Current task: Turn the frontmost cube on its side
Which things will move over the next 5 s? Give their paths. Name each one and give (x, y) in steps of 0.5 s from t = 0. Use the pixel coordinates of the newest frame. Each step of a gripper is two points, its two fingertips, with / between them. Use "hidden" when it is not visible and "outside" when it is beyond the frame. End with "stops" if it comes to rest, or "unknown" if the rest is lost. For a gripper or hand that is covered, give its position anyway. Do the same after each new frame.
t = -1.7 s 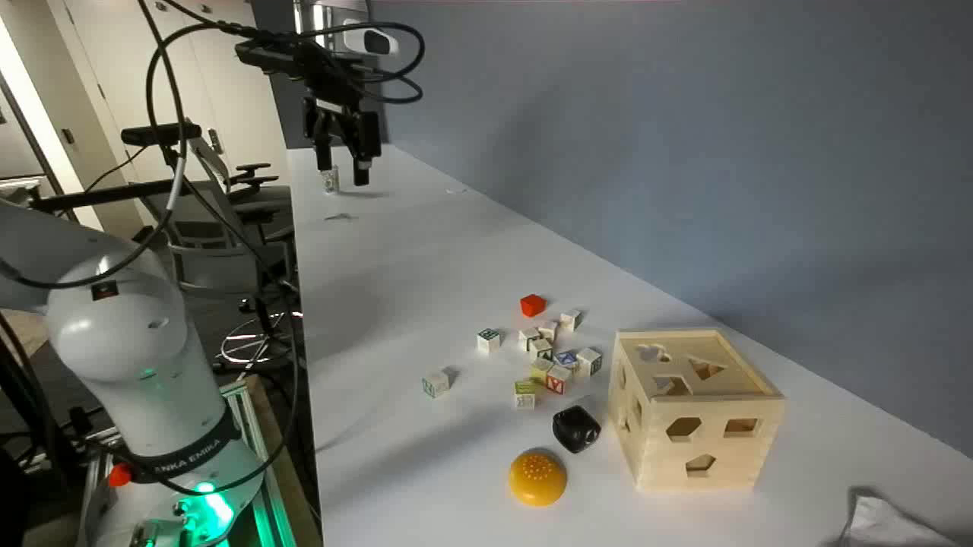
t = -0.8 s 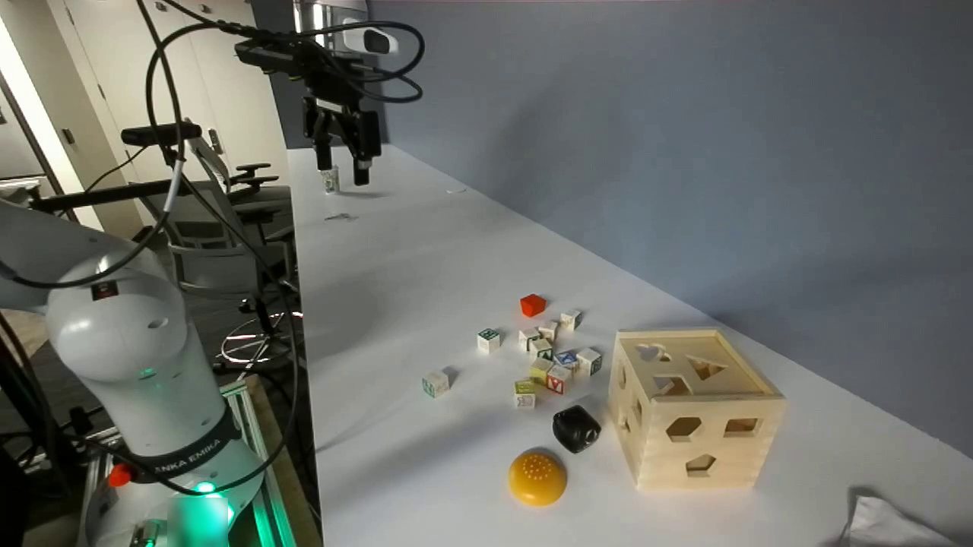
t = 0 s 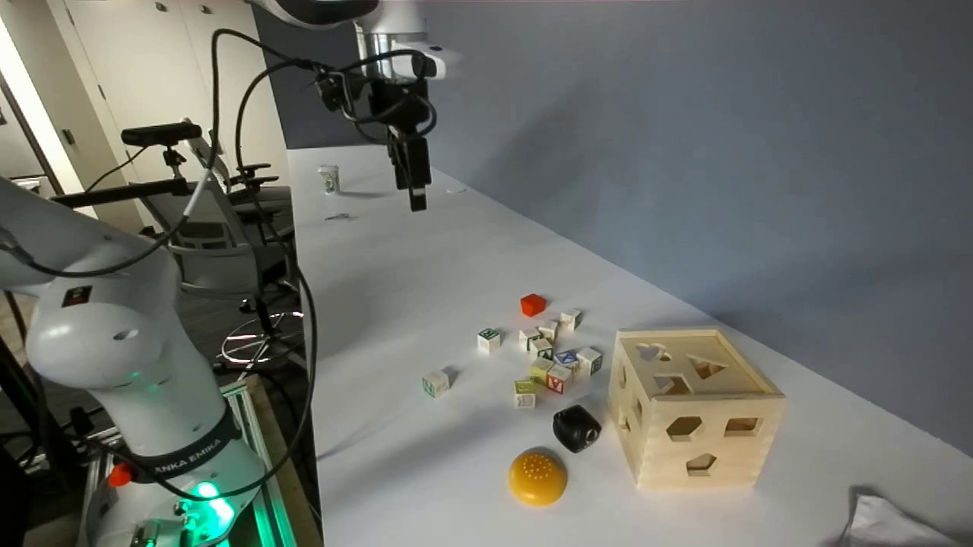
gripper: (418, 209)/(405, 190) (432, 262)/(438, 239) (421, 314)/(448, 292) (400, 336)/(443, 325) (401, 341)/(444, 329) (409, 372)/(451, 360) (419, 384)/(460, 370) (420, 383)/(458, 369) (420, 377)/(458, 365) (420, 378)/(459, 368) (410, 383)/(451, 377)

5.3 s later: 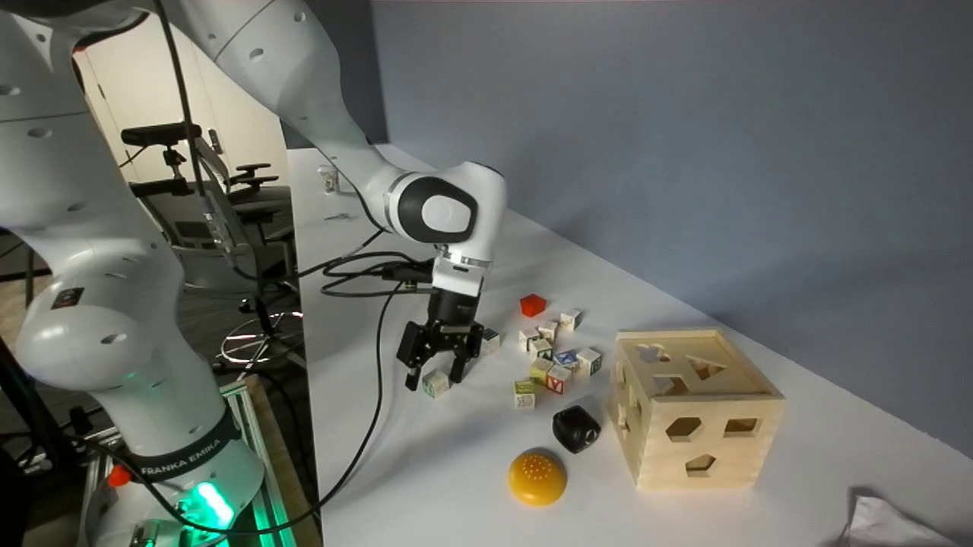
wooden cube with green letters: (436, 384) (436, 384) (439, 383) (431, 375) (398, 356) (392, 357) (439, 394) (475, 416) (482, 416) stops
gripper: (413, 388)/(454, 381) (418, 388)/(458, 381) (423, 391)/(458, 383) (436, 385)/(452, 381) (399, 365)/(413, 364) (379, 358)/(392, 364) (445, 400)/(455, 407) (480, 425)/(486, 427) (486, 421)/(494, 422) (487, 415)/(496, 417) (479, 380)/(485, 372)

